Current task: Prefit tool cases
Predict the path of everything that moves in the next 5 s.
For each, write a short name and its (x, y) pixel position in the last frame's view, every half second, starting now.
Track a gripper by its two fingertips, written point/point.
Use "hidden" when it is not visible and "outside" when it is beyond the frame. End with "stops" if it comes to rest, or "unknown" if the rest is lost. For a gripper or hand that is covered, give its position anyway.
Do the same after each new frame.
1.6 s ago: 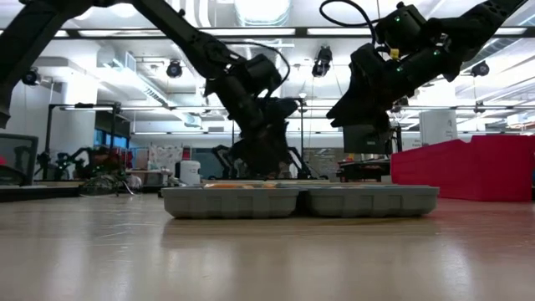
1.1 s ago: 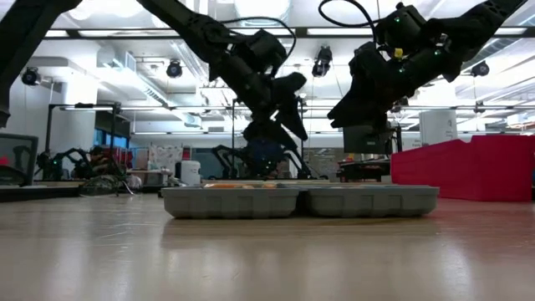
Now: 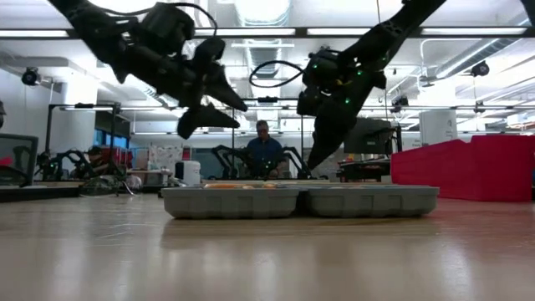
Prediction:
robot's left gripper: (241, 127)/(249, 111) (207, 135)/(214, 120) (207, 125)/(213, 110) stops
robot's right gripper: (309, 166)/(309, 168) (312, 184)/(311, 184) (317, 189)/(315, 187) (314, 188)/(312, 186) (312, 201)/(310, 198) (315, 197)/(312, 194) (318, 197)/(314, 195) (315, 196)/(312, 194) (315, 200)/(312, 197) (314, 205)/(312, 203) (313, 204)/(311, 203)

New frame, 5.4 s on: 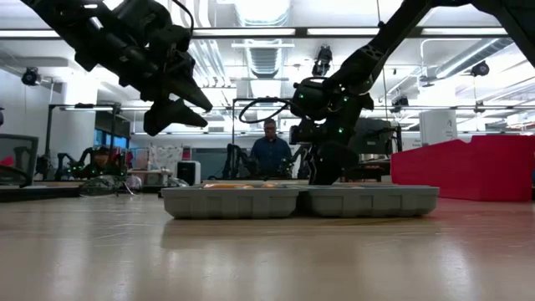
robot's right gripper: (314, 205)/(311, 204) (315, 202)/(312, 201) (317, 198)/(315, 197) (316, 196)/(314, 195) (317, 171)/(315, 171) (326, 187)/(321, 186) (334, 199)/(326, 197) (334, 202)/(327, 199) (335, 204)/(330, 202) (334, 198)/(330, 197) (338, 181)/(334, 181)

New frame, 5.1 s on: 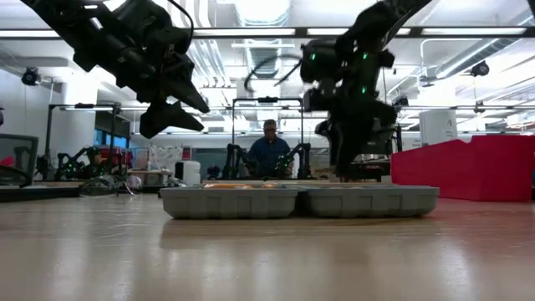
orange utility knife: (331, 173) (336, 137) (350, 140) (359, 171) (349, 180) (346, 180) (351, 181) stops
robot's right gripper: (339, 173)/(334, 174) (350, 139)/(343, 142) (369, 144)/(358, 147) (378, 172)/(364, 172) (368, 185)/(354, 182) (363, 184)/(348, 181) (364, 185)/(349, 182) (365, 186)/(350, 182) (354, 178)/(345, 175) (355, 176)/(352, 175) (345, 177)/(345, 177)

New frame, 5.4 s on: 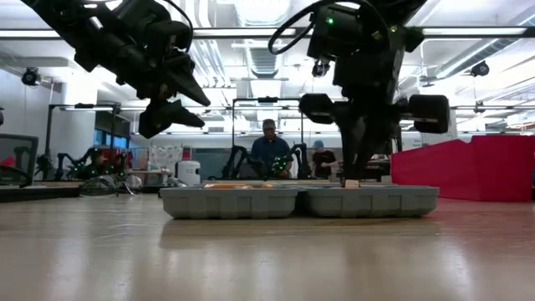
gray plastic tool case: (300, 201) (297, 201) (281, 201) (274, 201) (274, 201) (273, 202) (265, 202) (261, 202) (270, 202) stops
orange utility knife: (351, 184) (349, 184) (339, 186) (333, 186) (333, 186) (333, 186) hidden hidden hidden hidden hidden
robot's right gripper: (355, 172)/(350, 171) (350, 175)/(339, 173) (337, 193)/(330, 191) (335, 180)/(329, 179) (343, 165)/(343, 165) (337, 164)/(337, 164) (332, 178)/(332, 178) (329, 210)/(329, 210) (321, 152)/(321, 152) (330, 158)/(330, 158) (331, 154)/(331, 154)

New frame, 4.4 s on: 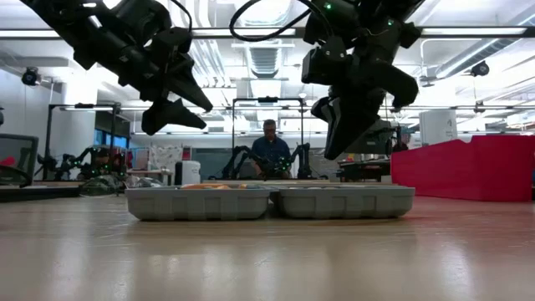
gray plastic tool case: (270, 202) (270, 202) (270, 202) (277, 202) (286, 201) (290, 201) (291, 201) (307, 200) (312, 199) stops
robot's right gripper: (330, 159)/(330, 159) (331, 154)/(331, 154) (332, 170)/(332, 170) (324, 189)/(324, 189) (314, 169)/(314, 169) (323, 176)/(323, 176) (325, 192)/(325, 192) (326, 177)/(326, 177) (338, 194)/(338, 194) (333, 178)/(333, 178) (335, 178)/(335, 178)

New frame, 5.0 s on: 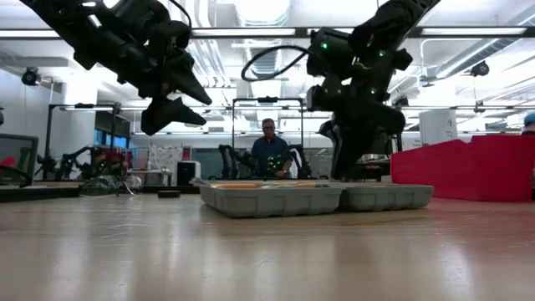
gray plastic tool case: (314, 199) (306, 199) (319, 198) (316, 198) (320, 198) (337, 198) (352, 199) (354, 199) (354, 199) (360, 199) (361, 199)
robot's right gripper: (335, 178)/(335, 178) (339, 205)/(339, 205) (332, 175)/(332, 175) (341, 187)/(341, 187) (344, 202)/(344, 202) (360, 190)/(360, 190) (377, 197)/(377, 197) (360, 169)/(360, 169) (365, 186)/(365, 186) (368, 193)/(368, 193) (353, 176)/(353, 176)

